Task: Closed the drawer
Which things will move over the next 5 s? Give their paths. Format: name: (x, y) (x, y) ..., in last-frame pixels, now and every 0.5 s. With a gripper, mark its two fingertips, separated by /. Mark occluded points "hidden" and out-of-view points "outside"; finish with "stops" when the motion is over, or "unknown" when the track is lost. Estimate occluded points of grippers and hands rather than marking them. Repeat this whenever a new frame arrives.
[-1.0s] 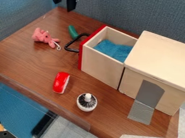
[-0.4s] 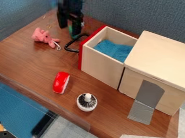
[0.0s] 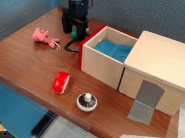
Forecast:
wooden drawer with red front: (105, 56) (105, 56) (105, 57) (104, 58) (108, 56) (111, 56) (119, 62) (130, 68) (136, 70) (140, 72) (143, 74)
black robot gripper: (67, 33)/(80, 41) (67, 40)/(76, 46) (69, 45)/(73, 48) (69, 47)/(73, 49) (73, 40)/(77, 42) (75, 41)/(79, 43) (80, 49)/(84, 51) (90, 54)/(95, 56) (94, 55)/(101, 56) (96, 55)/(106, 56) (97, 55)/(109, 56)

